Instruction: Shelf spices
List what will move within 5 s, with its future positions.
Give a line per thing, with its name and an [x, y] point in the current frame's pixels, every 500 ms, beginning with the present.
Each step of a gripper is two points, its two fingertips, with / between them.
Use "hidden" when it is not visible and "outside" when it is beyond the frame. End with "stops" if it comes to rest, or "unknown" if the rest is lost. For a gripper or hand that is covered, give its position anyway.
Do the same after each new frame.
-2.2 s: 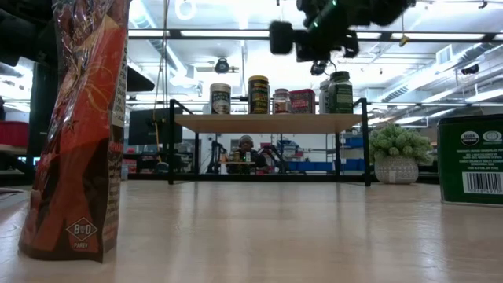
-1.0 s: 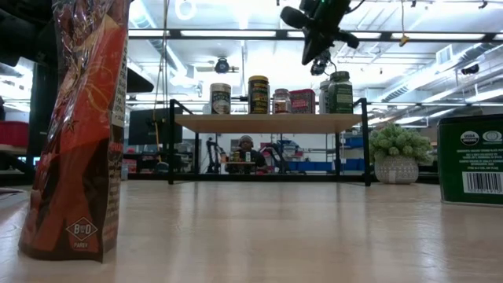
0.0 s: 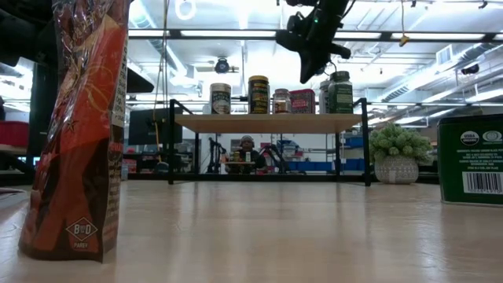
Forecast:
green spice tin: [477, 160] [477, 160] [477, 160] [477, 160] [477, 160] [477, 160] [477, 160] [477, 160] [477, 160] [477, 160] [453, 159]
robot's right gripper: [302, 83]/[302, 83] [308, 86]/[308, 86] [309, 86]/[309, 86] [311, 86]/[311, 86] [307, 93]/[307, 93] [296, 86]/[296, 86] [315, 47]/[315, 47] [374, 8]/[374, 9] [481, 58]/[489, 59] outside outside

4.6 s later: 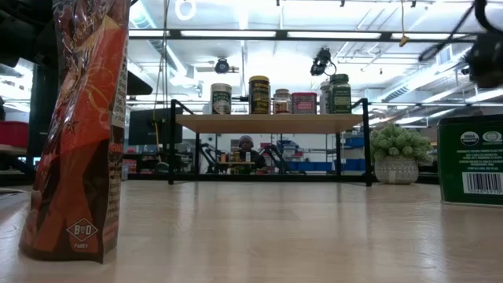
green spice tin: [477, 160] [446, 159] [418, 159] [390, 160] [362, 160] [317, 172] [272, 183] stops
robot's left gripper: [150, 91]/[150, 91] [150, 90]/[150, 90] [151, 89]/[151, 89] [151, 88]/[151, 88] [153, 82]/[153, 82] [150, 80]/[150, 80] [151, 78]/[151, 78] [151, 77]/[151, 77] [171, 93]/[171, 93] [208, 133]/[208, 133] [226, 163]/[226, 163]
robot's right gripper: outside [488, 153]/[488, 153] [393, 147]/[393, 147] [407, 158]/[407, 158] [388, 170]/[388, 170] [260, 151]/[260, 151] [308, 130]/[309, 130] [288, 140]/[299, 150] [293, 145]/[306, 156] [297, 152]/[310, 162] [286, 170]/[298, 180]

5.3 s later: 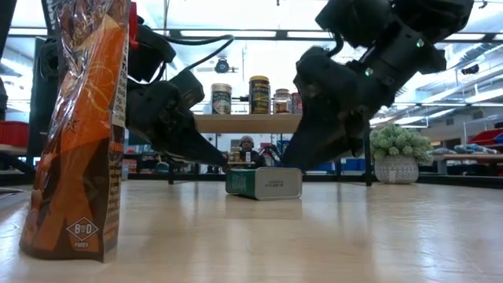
green spice tin: [264, 183] [263, 183] [264, 183] [277, 178] [300, 172] [284, 183] [275, 183] [266, 182] [274, 182] [279, 179] [274, 172]
robot's left gripper: [226, 164]/[226, 164] [226, 164]/[226, 164] [225, 164]/[225, 164] [225, 165]/[225, 165] [225, 165]/[225, 165] [227, 161]/[227, 161] [238, 165]/[238, 165] [241, 162]/[241, 162] [243, 185]/[243, 184] [250, 175]/[253, 169] [267, 151]/[271, 140]
robot's right gripper: [283, 163]/[293, 173] [297, 171]/[305, 179] [284, 156]/[292, 164] [297, 171]/[303, 177] [326, 196]/[329, 196] [314, 185]/[317, 187] [301, 181]/[307, 182] [285, 169]/[291, 171] stops

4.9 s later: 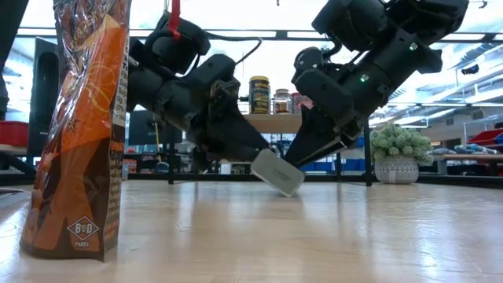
green spice tin: [277, 172] [260, 171] [260, 171] [262, 170] [266, 172] [275, 177] [285, 181] [289, 182] [288, 181] [288, 180] [293, 175]
robot's left gripper: [263, 158]/[268, 147] [279, 127]/[283, 115] [272, 140]/[273, 126] [287, 134]/[289, 124] [257, 145]/[261, 141] [245, 157]/[251, 154] [275, 124]/[277, 118] [251, 154]/[253, 150] [258, 191]/[260, 188] [267, 181]/[268, 177] [284, 148]/[285, 141]
robot's right gripper: [283, 166]/[288, 169] [283, 164]/[288, 168] [323, 151]/[327, 154] [324, 149]/[329, 151] [329, 152]/[333, 154] [324, 149]/[329, 151] [323, 147]/[327, 150] [357, 166]/[363, 170] [325, 179]/[331, 185] [312, 195]/[318, 198] [318, 199]/[324, 202]

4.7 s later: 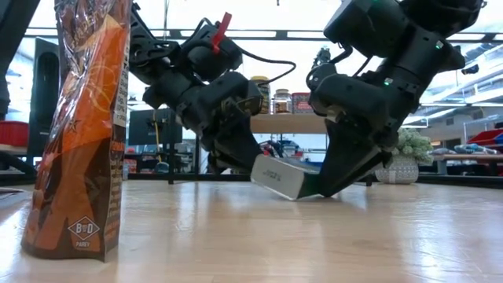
green spice tin: [288, 178] [296, 172] [296, 171] [295, 171] [278, 171] [264, 171] [259, 171] stops
robot's left gripper: [271, 175]/[272, 169] [291, 135]/[291, 126] [283, 143]/[284, 135] [269, 100]/[270, 93] [243, 120]/[244, 116] [214, 119]/[214, 115] [215, 131]/[216, 128] [249, 75]/[251, 70] [262, 55]/[268, 36] [255, 66]/[264, 48] [258, 118]/[274, 108]
robot's right gripper: [315, 197]/[321, 200] [318, 199]/[324, 202] [341, 195]/[346, 197] [341, 171]/[345, 172] [312, 173]/[316, 178] [292, 166]/[297, 171] [366, 165]/[369, 165] [360, 151]/[362, 156] [374, 157]/[375, 162] [414, 153]/[410, 160] [439, 148]/[432, 156]

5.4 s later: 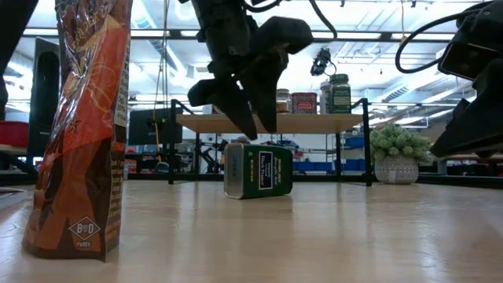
green spice tin: [259, 171] [259, 171] [251, 169] [245, 177] stops
robot's left gripper: [254, 137]/[271, 130] [251, 142]/[268, 137] [253, 156]/[270, 153] [249, 165]/[265, 163] [261, 98]/[269, 98] [218, 93]/[218, 93] [217, 138]/[217, 138] [225, 149]/[225, 149] [220, 155]/[220, 155] [217, 162]/[217, 162] [228, 176]/[228, 176]
robot's right gripper: [439, 146]/[433, 154] [439, 146]/[432, 154] [439, 145]/[432, 153] [439, 145]/[432, 153] [439, 144]/[432, 153] [440, 144]/[433, 153] [419, 126]/[415, 137] [313, 155]/[314, 160] [283, 172]/[286, 176] [267, 183]/[271, 186] [268, 185]/[272, 188]

